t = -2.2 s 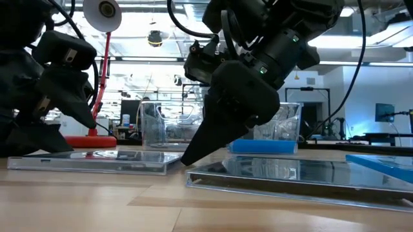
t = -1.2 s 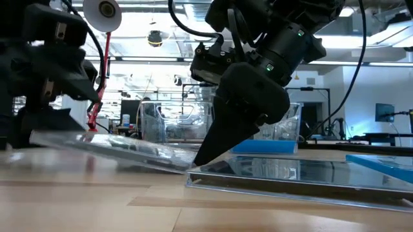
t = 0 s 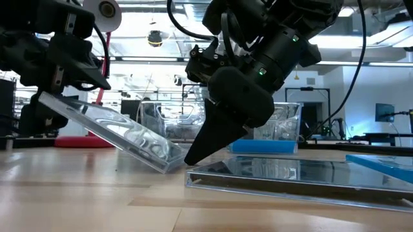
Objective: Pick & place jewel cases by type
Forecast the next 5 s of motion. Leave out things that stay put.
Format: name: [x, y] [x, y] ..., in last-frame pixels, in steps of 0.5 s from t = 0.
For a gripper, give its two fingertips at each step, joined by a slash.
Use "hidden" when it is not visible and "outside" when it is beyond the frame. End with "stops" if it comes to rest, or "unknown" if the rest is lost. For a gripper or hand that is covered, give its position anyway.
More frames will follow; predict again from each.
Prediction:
clear jewel case: [117, 132] [119, 131] [124, 130] [129, 124] [134, 111] [142, 97] [156, 66] [166, 61] [169, 61] [178, 85] [184, 106]
robot's left gripper: [99, 116]/[108, 88] [101, 110]/[104, 101] [101, 110]/[104, 102] [104, 107]/[105, 101] [118, 75]/[118, 69] [122, 71]/[122, 65] [132, 45]/[132, 41] [142, 45]/[142, 42] [150, 45]/[150, 43] [163, 64]/[164, 62] [173, 84]/[174, 82]
robot's right gripper: [190, 167]/[192, 165] [190, 167]/[192, 165] [192, 167]/[194, 164] [209, 154]/[211, 150] [209, 118]/[211, 116] [216, 120]/[219, 117] [219, 121]/[222, 117] [219, 121]/[221, 118] [220, 121]/[222, 117] [223, 122]/[224, 118] [226, 123]/[227, 119]

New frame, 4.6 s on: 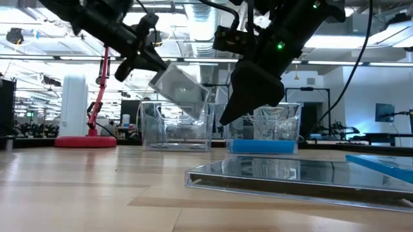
clear jewel case: [180, 90] [185, 110] [183, 119] [184, 121] [177, 143] stops
clear jewel case: [306, 180] [306, 180] [306, 180] [306, 180] [306, 180] [306, 180] [306, 180] [306, 180] [306, 180] [306, 180] [296, 179]
robot's left gripper: [166, 69]/[167, 67] [174, 87]/[176, 85] [172, 96]/[174, 94] [170, 99]/[174, 94] [169, 99]/[174, 94] [179, 65]/[181, 60] [162, 51]/[157, 45] [157, 52]/[152, 47] [158, 54]/[154, 48] [158, 54]/[155, 49] [156, 53]/[152, 47]
robot's right gripper: [223, 122]/[224, 118] [226, 123]/[227, 119] [228, 118]/[229, 114] [228, 115]/[229, 111] [228, 115]/[229, 111] [242, 100]/[242, 96] [339, 104]/[330, 103] outside outside outside outside

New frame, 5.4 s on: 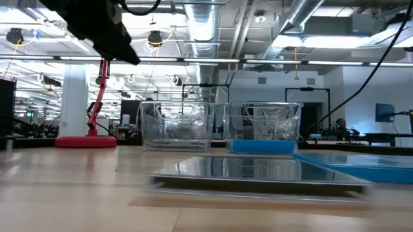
clear jewel case: [256, 177] [202, 175] [148, 174] [116, 173] [116, 173] [116, 173] [116, 173] [116, 173] [115, 172] [114, 172] [120, 170]
blue jewel case: [376, 166] [336, 164] [296, 163] [272, 162] [279, 162] [363, 164] stops
robot's left gripper: [140, 61]/[135, 55] [117, 96]/[111, 93] [97, 131]/[89, 130] [99, 133]/[92, 134] [95, 148]/[88, 148] [97, 146]/[90, 147] [110, 144]/[105, 145] [105, 147]/[100, 147] [105, 145]/[100, 144] [97, 149]/[91, 148] [80, 153]/[71, 153]
robot's right gripper: outside [367, 168]/[361, 161] [324, 158]/[321, 152] [292, 123]/[286, 122] [302, 166]/[296, 163] [405, 129]/[391, 127] [311, 92]/[295, 100] [255, 167]/[231, 171] [226, 168]/[212, 171] [230, 188]/[219, 187] [212, 182]/[207, 182]

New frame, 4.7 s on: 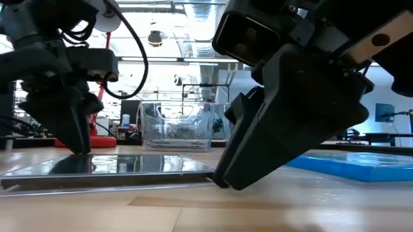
clear jewel case: [114, 171] [124, 170] [134, 165] [142, 162] [147, 160] [154, 154] [161, 151] [160, 161] stops
robot's left gripper: [88, 153]/[81, 153] [78, 165]/[69, 165] [92, 159]/[87, 156] [94, 161]/[93, 155] [101, 160]/[103, 148] [105, 157]/[107, 145] [136, 107]/[138, 87] [130, 109]/[130, 87] [103, 153]/[109, 143] [110, 151]/[114, 147] [123, 168]/[125, 165]
robot's right gripper: [226, 187]/[217, 186] [206, 180]/[204, 180] [210, 186]/[210, 184] [219, 189]/[219, 186] [226, 192]/[225, 187] [230, 193]/[229, 187] [233, 194]/[232, 188] [232, 193]/[231, 187] [229, 191]/[228, 186] [220, 186]/[219, 181] [224, 189]/[223, 184]

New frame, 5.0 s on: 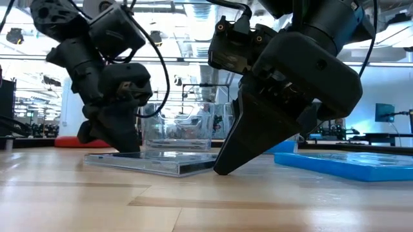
clear jewel case: [159, 162] [157, 162] [148, 158] [146, 161] [145, 162] [142, 162] [142, 162] [141, 159] [145, 152] [148, 148] [153, 143]
robot's left gripper: [123, 168]/[125, 165] [129, 157]/[131, 153] [124, 142]/[125, 138] [116, 148]/[117, 144] [98, 164]/[100, 162] [97, 165]/[101, 163] [110, 156]/[113, 153] [109, 151]/[111, 148] [118, 133]/[120, 129] stops
robot's right gripper: [224, 189]/[223, 184] [223, 188]/[222, 182] [223, 188]/[223, 182] [223, 188]/[223, 182] [222, 187]/[222, 182] [216, 184]/[217, 180] [217, 184]/[218, 180] [219, 185]/[220, 181] [223, 187]/[224, 182] [225, 187]/[225, 182] [227, 188]/[228, 183]

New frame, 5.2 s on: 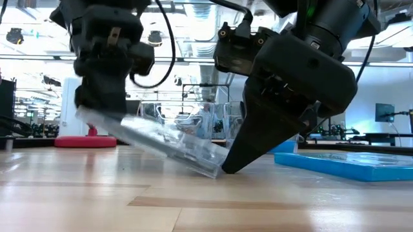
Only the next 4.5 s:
clear jewel case: [156, 141] [170, 122] [174, 112] [173, 109] [169, 109] [163, 116] [156, 123] [156, 123] [156, 124] [164, 124]
robot's left gripper: [125, 122]/[127, 117] [151, 91]/[153, 84] [154, 88]/[157, 70] [157, 87]/[161, 59] [165, 80]/[170, 48] [160, 91]/[167, 63] [150, 102]/[156, 84] [152, 99]/[155, 87] [154, 98]/[157, 89] [160, 94]/[162, 86]
robot's right gripper: [230, 188]/[231, 184] [231, 188]/[231, 183] [230, 188]/[231, 183] [230, 188]/[231, 183] [229, 188]/[230, 183] [227, 186]/[228, 181] [224, 185]/[226, 180] [225, 185]/[227, 181] [227, 185]/[228, 180] [246, 163]/[246, 158]

